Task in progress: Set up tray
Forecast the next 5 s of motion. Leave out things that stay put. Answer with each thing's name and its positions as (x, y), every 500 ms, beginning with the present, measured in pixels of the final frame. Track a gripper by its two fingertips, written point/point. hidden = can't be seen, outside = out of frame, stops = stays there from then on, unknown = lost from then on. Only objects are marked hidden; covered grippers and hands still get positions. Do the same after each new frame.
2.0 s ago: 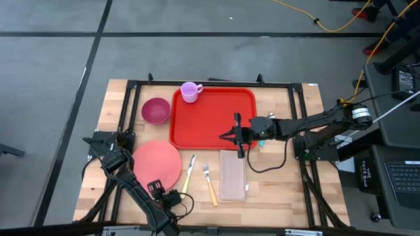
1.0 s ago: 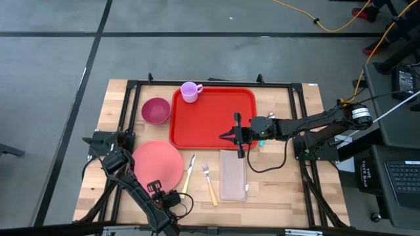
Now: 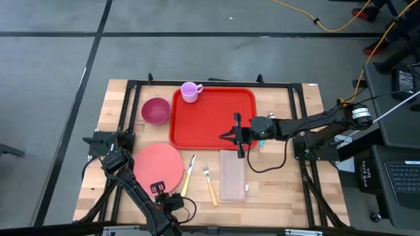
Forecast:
robot's left gripper: (165, 195)/(165, 196) (165, 195)/(166, 198) (163, 194)/(165, 201) (164, 193)/(165, 200) (165, 192)/(166, 199) (161, 192)/(162, 199) (157, 192)/(158, 198) (157, 193)/(159, 198) (157, 190)/(158, 196) (158, 192)/(158, 194) (160, 195)/(160, 196)

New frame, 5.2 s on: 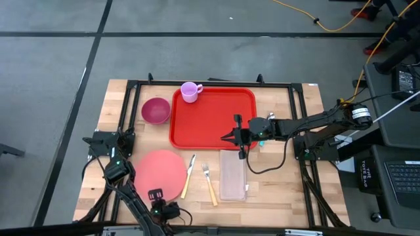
pink plate: (160, 176) (161, 177) (167, 175) (176, 172) (185, 167) (196, 161) (196, 146) (196, 132) (197, 125) stops
robot's left gripper: (161, 201)/(161, 201) (161, 202)/(161, 202) (169, 197)/(169, 197) (171, 195)/(171, 195) (173, 191)/(173, 191) (180, 181)/(180, 181) (185, 169)/(185, 169) (185, 150)/(185, 150) (189, 142)/(189, 142) (193, 146)/(193, 146) (193, 143)/(193, 143)
robot's right gripper: (221, 139)/(221, 138) (221, 139)/(221, 138) (221, 140)/(221, 138) (221, 140)/(221, 138) (221, 140)/(221, 139) (221, 139)/(221, 138) (229, 132)/(229, 131) (229, 132)/(229, 131) (229, 130)/(229, 130) (229, 130)/(229, 130) (226, 133)/(226, 132)

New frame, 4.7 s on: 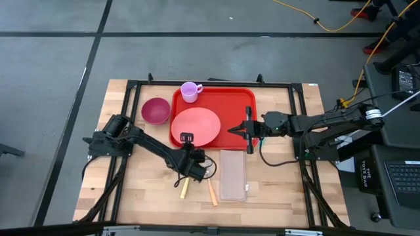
robot's left gripper: (192, 145)/(192, 145) (193, 144)/(193, 144) (192, 145)/(192, 145) (192, 145)/(192, 148) (193, 144)/(192, 148) (181, 142)/(182, 146) (170, 142)/(171, 146) (164, 131)/(165, 134) (161, 123)/(163, 126) stops

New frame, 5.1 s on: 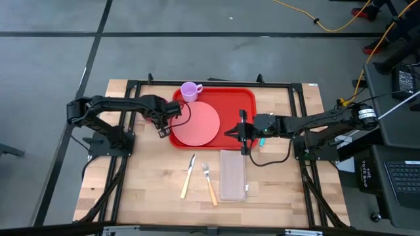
magenta bowl: (156, 111) (156, 111) (157, 112) (159, 113) (168, 117) (179, 122) (194, 130) (197, 124) (194, 120) stops
robot's left gripper: (160, 120)/(162, 123) (163, 122)/(163, 124) (163, 123)/(163, 123) (160, 126)/(160, 126) (165, 127)/(165, 127) (175, 137)/(175, 137) (187, 146)/(187, 146) (191, 139)/(191, 139) (191, 132)/(190, 132) stops

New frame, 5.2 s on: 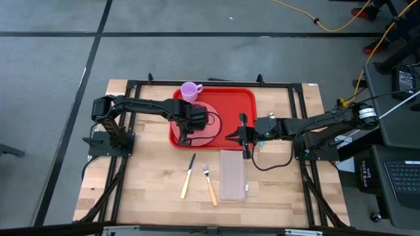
robot's left gripper: (192, 130)/(192, 130) (191, 130)/(191, 130) (191, 130)/(191, 131) (192, 129)/(192, 131) (195, 128)/(194, 131) (189, 131)/(189, 134) (188, 133)/(188, 133) (188, 141)/(188, 141) stops
robot's right gripper: (225, 139)/(225, 138) (225, 139)/(225, 138) (225, 139)/(225, 138) (226, 139)/(225, 138) (226, 140)/(226, 138) (226, 140)/(226, 138) (227, 141)/(227, 139) (229, 146)/(229, 145) (239, 166)/(239, 166) (246, 189)/(246, 188) (249, 208)/(249, 206)

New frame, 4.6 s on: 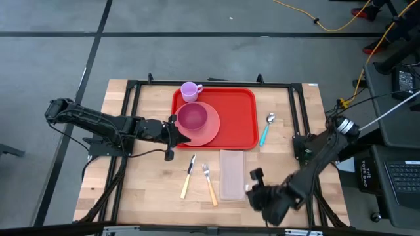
robot's right gripper: (247, 193)/(247, 193) (250, 208)/(250, 208) (254, 209)/(253, 205) (253, 211)/(248, 201) (250, 207)/(245, 198) (248, 205)/(243, 196) (247, 203)/(243, 195) (248, 196)/(244, 189) (246, 197)/(242, 191) (244, 196)/(240, 190) (242, 198)/(237, 192)

